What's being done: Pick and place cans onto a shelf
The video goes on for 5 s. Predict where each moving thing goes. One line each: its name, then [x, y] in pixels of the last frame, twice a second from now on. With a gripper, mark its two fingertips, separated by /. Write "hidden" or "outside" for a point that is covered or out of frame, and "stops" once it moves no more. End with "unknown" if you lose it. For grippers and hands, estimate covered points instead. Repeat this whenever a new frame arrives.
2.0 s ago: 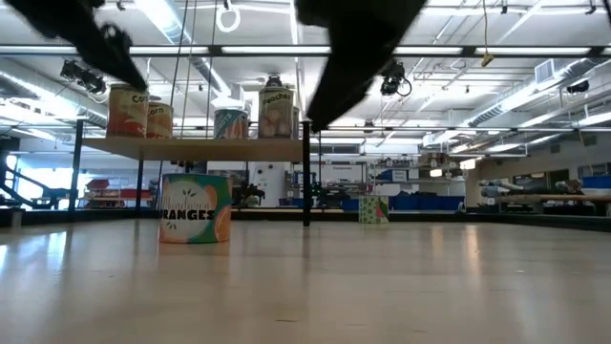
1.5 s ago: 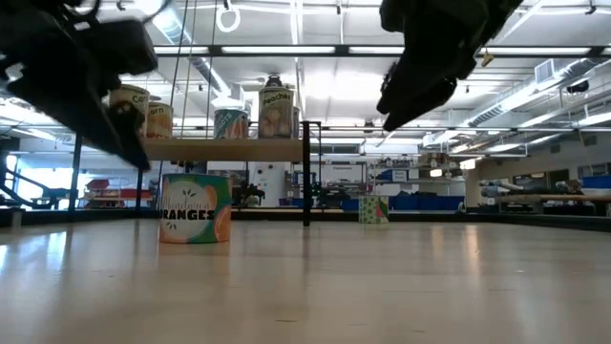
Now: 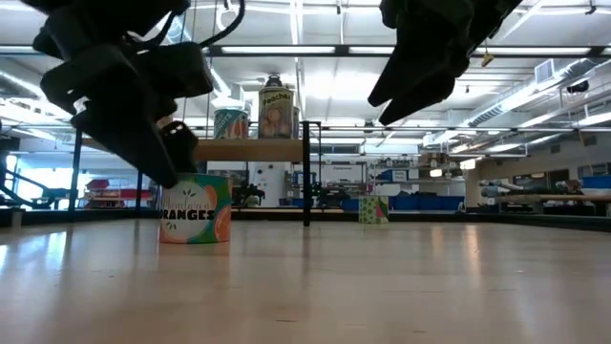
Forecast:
mandarin oranges can: [195, 208] [198, 208] [199, 209] [197, 205] [195, 199] [223, 207] [237, 204] [228, 207] stops
robot's left gripper: [201, 197]/[175, 184] [222, 194]/[207, 187] [220, 188]/[205, 179] [219, 172]/[199, 157] [219, 169]/[198, 153] [233, 175]/[227, 172] [240, 170]/[240, 170] [236, 164]/[236, 164] [229, 133]/[229, 133] [213, 156]/[193, 143] [223, 185]/[199, 187]
robot's right gripper: [370, 106]/[381, 124] [373, 107]/[383, 126] [379, 102]/[386, 124] [380, 100]/[388, 123] [381, 98]/[389, 124] [385, 95]/[391, 122] [384, 95]/[391, 122] [382, 97]/[389, 123] [384, 98]/[390, 125] [378, 92]/[385, 121] [375, 89]/[383, 119]

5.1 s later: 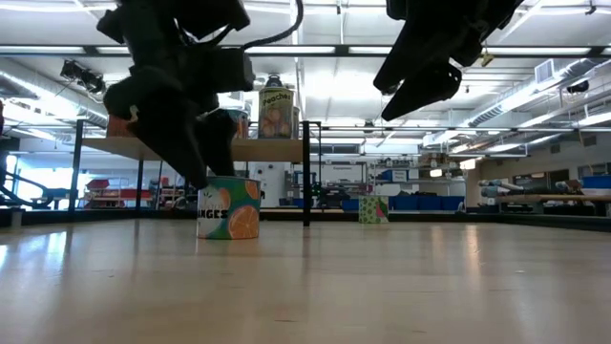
mandarin oranges can: [228, 207] [230, 208] [231, 206] [225, 38] [236, 72] [244, 103] [240, 122] [243, 134] stops
robot's left gripper: [232, 185]/[204, 186] [254, 195]/[222, 199] [248, 215]/[225, 220] [229, 56]/[224, 51] [230, 66]/[239, 63] [244, 110]/[250, 107] [241, 128]/[244, 124] [245, 141]/[246, 137] [244, 143]/[246, 138] [244, 136]/[243, 134] [237, 89]/[237, 90]
robot's right gripper: [375, 89]/[383, 119] [377, 86]/[383, 119] [377, 86]/[383, 119] [361, 72]/[369, 105] [327, 42]/[327, 75] [335, 84]/[340, 108] [337, 86]/[341, 108] [338, 87]/[341, 108] [338, 88]/[340, 108] [343, 91]/[343, 112] [347, 89]/[350, 101]

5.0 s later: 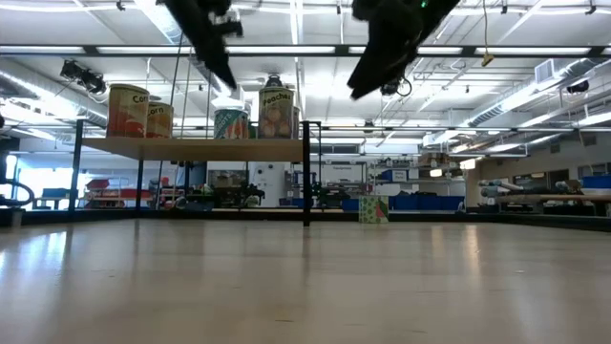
green peas can: [373, 209] [373, 209] [373, 209] [373, 208] [372, 207] [374, 208] [377, 204] [372, 154] [311, 155] [246, 191] [228, 208]
yellow peaches can: [276, 114] [276, 114] [276, 114] [276, 114] [276, 114] [276, 114] [276, 114] [257, 110] [252, 109] hidden hidden
robot's left gripper: [237, 89]/[237, 90] outside [190, 17]/outside [181, 62]/[153, 23] [190, 60]/[167, 27] [197, 56]/[174, 26] [188, 43]/[154, 2] [161, 48]/[113, 7] [164, 57]/[125, 26] [168, 64]/[143, 46] [181, 73]/[172, 64]
robot's right gripper: [347, 89]/[350, 101] [371, 110]/[385, 116] [369, 175]/[376, 171] [365, 198]/[369, 196] [361, 193]/[367, 191] [366, 206]/[370, 203] [364, 216]/[370, 215] [357, 164]/[363, 164] [295, 154]/[313, 165] [203, 205]/[228, 205] [210, 149]/[235, 155]

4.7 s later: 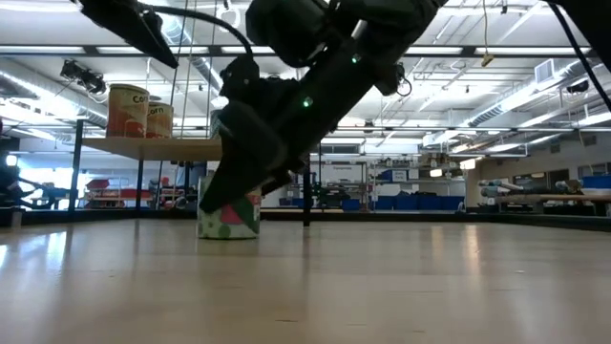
yellow peaches can: hidden [252, 109] [252, 109] [252, 109] [252, 109] [252, 109] [267, 111] [274, 113] stops
robot's left gripper: [175, 66]/[160, 54] [180, 71]/[173, 63] [181, 103]/[176, 98] [181, 108]/[180, 103] [188, 104]/[191, 100] [192, 107]/[196, 101] [191, 107]/[196, 102] [191, 107]/[195, 103] [193, 123]/[199, 125] [208, 122]/[213, 123] [206, 116]/[211, 116]
robot's right gripper: [202, 208]/[230, 206] [222, 67]/[244, 77] [233, 49]/[248, 56] [248, 77]/[250, 78] [250, 55]/[251, 55] [248, 84]/[248, 85] [265, 92]/[265, 92] [272, 95]/[272, 95] [280, 34]/[280, 34] [291, 14]/[291, 14] [294, 26]/[294, 26]

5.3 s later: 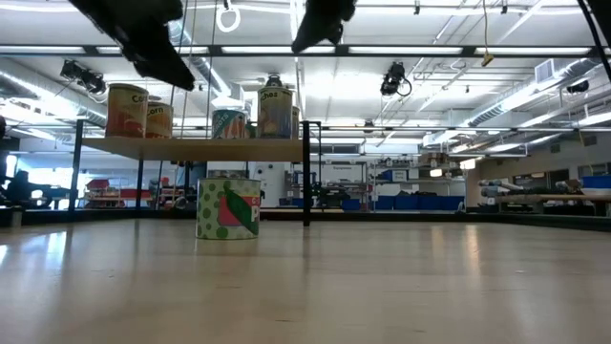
green peas can: [228, 208] [228, 208] [216, 208] [196, 208] [175, 207] [165, 207] [162, 207] [159, 207] [154, 198] [147, 181] [141, 165]
robot's left gripper: [193, 90]/[195, 84] [135, 109]/[111, 94] [135, 160]/[94, 137] [154, 173]/[122, 163] [184, 188]/[157, 181] [203, 165]/[172, 148] [191, 192]/[160, 183] [195, 174]/[165, 161] [179, 180]/[150, 172] [177, 191]/[155, 184] [173, 203]/[154, 201]
robot's right gripper: [293, 48]/[293, 48] [294, 150]/[294, 151] [283, 198]/[286, 198] [234, 187]/[238, 187] [254, 201]/[258, 200] [269, 212]/[272, 211] [273, 215]/[276, 214] [276, 217]/[279, 216] [279, 219]/[283, 219] [278, 219]/[282, 218] [286, 223]/[289, 222]

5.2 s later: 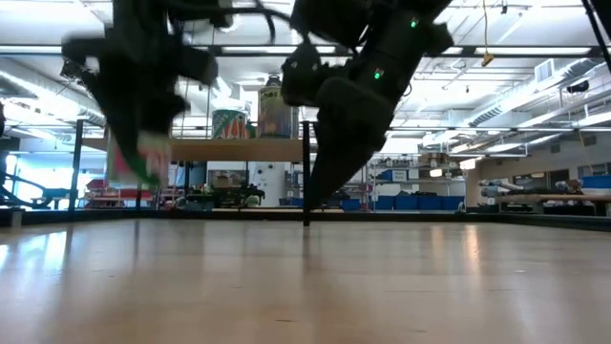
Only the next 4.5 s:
green peas can: [138, 159] [165, 108] [180, 108] [182, 123] stops
robot's left gripper: [157, 166]/[135, 159] [182, 62]/[174, 57] [183, 109]/[181, 105] [186, 128]/[185, 124] [181, 129]/[180, 125] [179, 116]/[179, 110] [184, 48]/[190, 36] [220, 2]/outside [220, 26]/outside [214, 43]/outside
robot's right gripper: [304, 211]/[306, 211] [301, 180]/[303, 182] [295, 170]/[296, 173] [293, 169]/[295, 172] [294, 168]/[295, 172] [297, 164]/[296, 167] [306, 36]/[304, 44] outside/[542, 34] outside outside

